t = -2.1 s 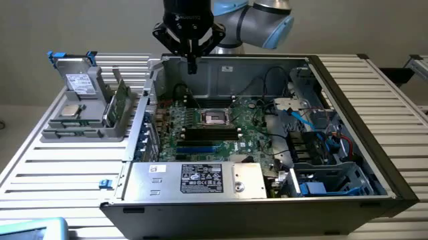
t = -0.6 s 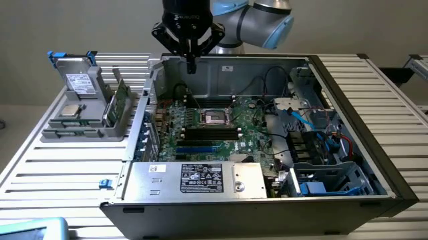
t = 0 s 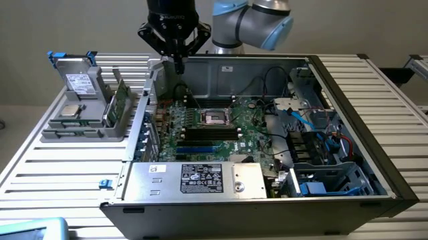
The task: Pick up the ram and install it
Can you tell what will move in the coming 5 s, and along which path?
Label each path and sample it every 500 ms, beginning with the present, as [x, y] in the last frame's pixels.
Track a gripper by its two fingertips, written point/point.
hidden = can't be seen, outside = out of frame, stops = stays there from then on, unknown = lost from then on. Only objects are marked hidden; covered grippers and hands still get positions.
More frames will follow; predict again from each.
gripper: [182, 69]/[181, 69] [171, 70]/[170, 70] [160, 70]/[159, 70] [148, 70]/[148, 70] [137, 70]/[137, 70] [126, 70]/[125, 70] [115, 71]/[114, 71] [104, 71]/[103, 71] [92, 72]/[92, 71] [81, 72]/[81, 72] [70, 72]/[70, 72]

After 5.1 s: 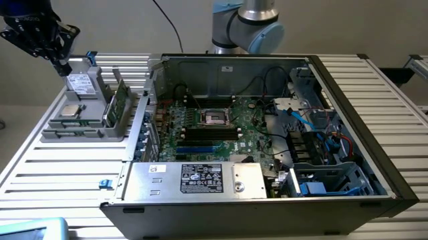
gripper: [68, 72]/[67, 72] [57, 72]/[56, 72] [46, 72]/[46, 72] [43, 70]/[43, 70] [40, 68]/[39, 68] stops

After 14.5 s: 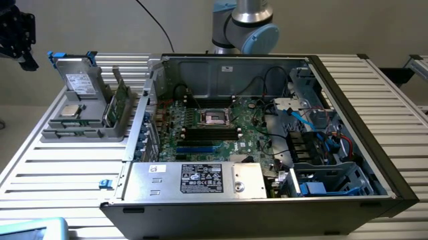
gripper: [31, 68]/[31, 69] [34, 66]/[28, 71] [37, 63]/[26, 74] [41, 66]/[28, 78] [44, 70]/[31, 82] [48, 73]/[36, 85] [50, 77]/[38, 89] [53, 80]/[42, 92] [56, 83]/[46, 95] [57, 87]/[47, 100] [59, 91]/[48, 103]

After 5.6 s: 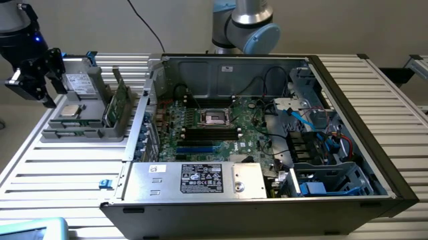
gripper: [61, 94]/[51, 106] [63, 97]/[52, 110] [64, 101]/[54, 114] [67, 104]/[57, 117] [69, 107]/[60, 120] [71, 111]/[62, 124] [73, 114]/[63, 127] [74, 116]/[65, 130] [75, 119]/[67, 132] [77, 121]/[69, 134] [79, 124]/[70, 137]

